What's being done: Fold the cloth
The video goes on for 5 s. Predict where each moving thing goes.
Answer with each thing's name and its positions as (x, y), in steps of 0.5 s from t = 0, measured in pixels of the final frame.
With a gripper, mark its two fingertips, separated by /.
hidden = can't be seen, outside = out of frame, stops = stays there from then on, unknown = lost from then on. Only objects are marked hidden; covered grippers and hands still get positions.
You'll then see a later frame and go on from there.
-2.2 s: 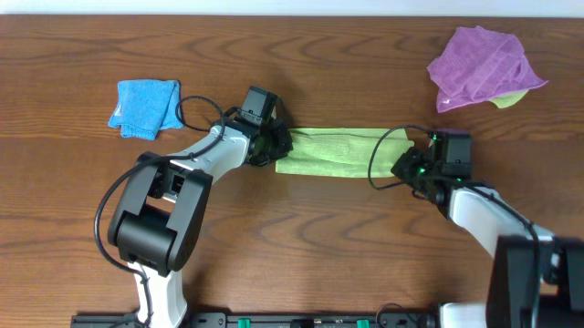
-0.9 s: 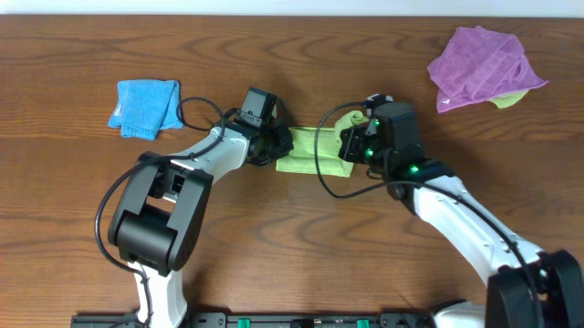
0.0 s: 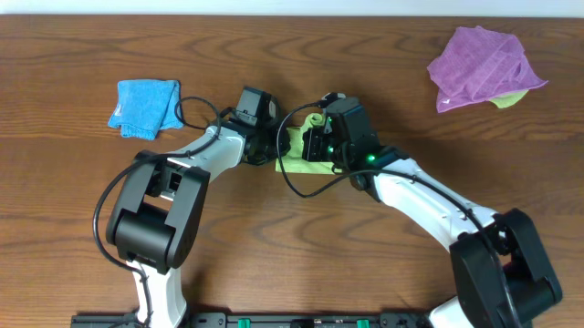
green cloth: (309, 148) (308, 149) (305, 150) (300, 152) (295, 153) (291, 154) (288, 154) (286, 154) stops
robot's left gripper: (287, 148)/(287, 148) (286, 148)/(286, 148) (280, 154)/(281, 154) (269, 138)/(270, 138) (241, 123)/(242, 123) (237, 122)/(238, 122) (227, 120)/(228, 120) (225, 119)/(226, 119) (216, 113)/(217, 112) (194, 119)/(231, 105) (202, 135)/(237, 119)
robot's right gripper: (304, 137)/(304, 137) (294, 142)/(294, 142) (292, 145)/(292, 145) (286, 148)/(286, 148) (281, 149)/(281, 149) (272, 151)/(272, 151) (258, 157)/(267, 156) (242, 164)/(278, 160) (238, 160)/(276, 154) (343, 142)/(390, 137) (417, 201)/(473, 199)

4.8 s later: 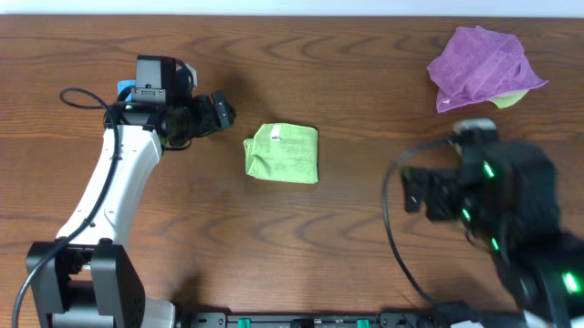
robot's left gripper: (198, 128)/(233, 113) (203, 144)/(238, 127) (196, 165)/(233, 146) (203, 190)/(239, 168) (237, 194)/(262, 174) (245, 190)/(267, 166) (249, 188)/(269, 163) (255, 179)/(273, 154) (264, 172)/(280, 150) (269, 168)/(270, 167) (277, 157)/(278, 157)
robot's right gripper: (404, 173)/(459, 170) (423, 232)/(475, 235) (432, 232)/(480, 241) (432, 236)/(481, 246) (432, 241)/(480, 252) stops

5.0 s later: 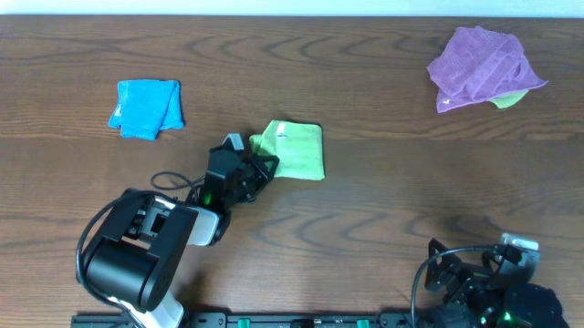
green cloth: (289, 150) (264, 110) (219, 70) (176, 58) (170, 62) (168, 68) (160, 73) (147, 82) (133, 89) (133, 97) (131, 98)
robot's left gripper: (277, 157)/(278, 157) (259, 116)/(260, 115) (204, 62)/(204, 61) (163, 61)/(163, 60) (163, 64)/(164, 64) (160, 71)/(161, 71) (152, 80)/(153, 80) (133, 94)/(133, 93) (108, 106)/(118, 96) (100, 119)/(128, 92) (87, 130)/(119, 99)

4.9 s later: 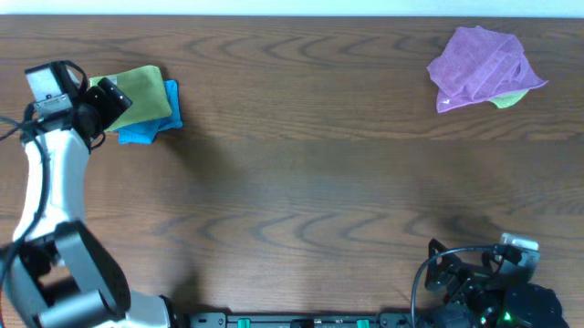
robot's left gripper: (89, 126)/(120, 96) (84, 121)/(119, 90) (85, 157)/(128, 132) (107, 176)/(155, 163) (136, 203)/(183, 199) (139, 228)/(187, 226) (142, 236)/(187, 232) stops
robot's right gripper: (432, 241)/(481, 252) (432, 241)/(481, 252) (432, 241)/(481, 252) (432, 241)/(481, 252) (432, 241)/(481, 252) (432, 241)/(481, 252) (432, 241)/(481, 252) (432, 241)/(481, 252) (432, 242)/(481, 254) (430, 239)/(478, 250) (408, 200)/(458, 198)

